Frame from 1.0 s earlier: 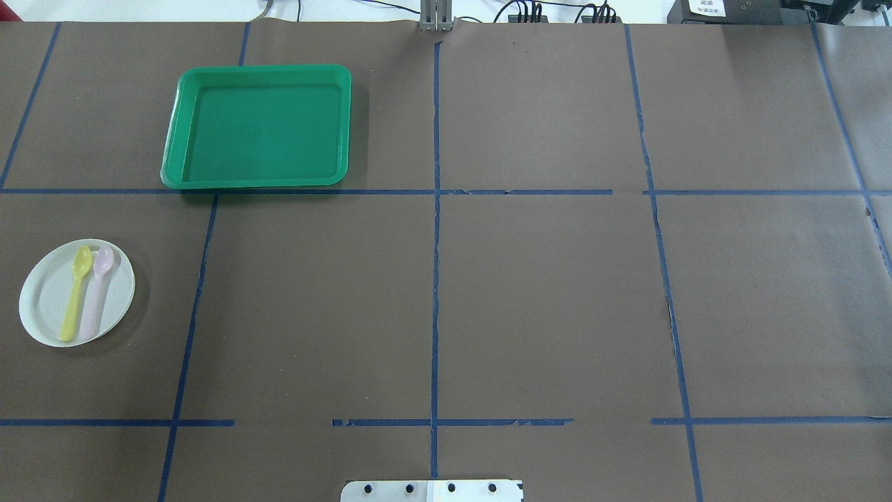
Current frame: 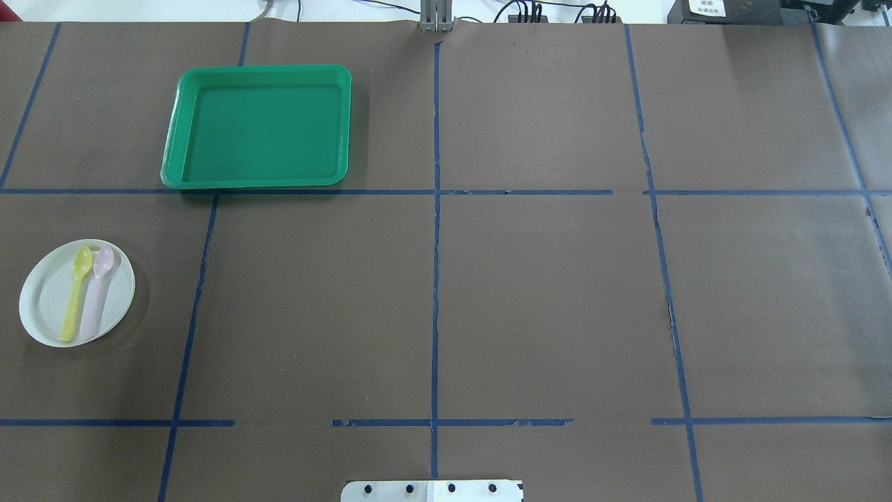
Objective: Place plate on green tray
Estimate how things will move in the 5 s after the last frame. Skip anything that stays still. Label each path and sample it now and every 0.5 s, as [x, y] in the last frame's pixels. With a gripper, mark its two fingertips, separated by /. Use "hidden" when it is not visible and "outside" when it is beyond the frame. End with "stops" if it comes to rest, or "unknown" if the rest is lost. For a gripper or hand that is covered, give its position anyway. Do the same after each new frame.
white round plate: [77, 293] [77, 293] [77, 293] [77, 293] [91, 264] [107, 231] [158, 158] [208, 105] [237, 110] [249, 119] [254, 124]
yellow plastic spoon: [77, 291] [77, 291] [77, 291] [77, 291] [91, 263] [107, 229] [155, 158] [204, 105] [233, 110] [246, 119] [251, 124]
pink plastic fork: [96, 290] [96, 290] [96, 290] [96, 290] [111, 260] [129, 224] [178, 152] [226, 102] [254, 108] [266, 117] [270, 123]
black robot gripper: outside outside [43, 273]/[20, 275] [46, 275]/[38, 277] [54, 250]/[49, 253] [63, 220]/[59, 224] [111, 149]/[107, 153] [164, 92]/[161, 96] [195, 95]/[192, 98] [211, 98]/[194, 98] [219, 98]/[188, 96]

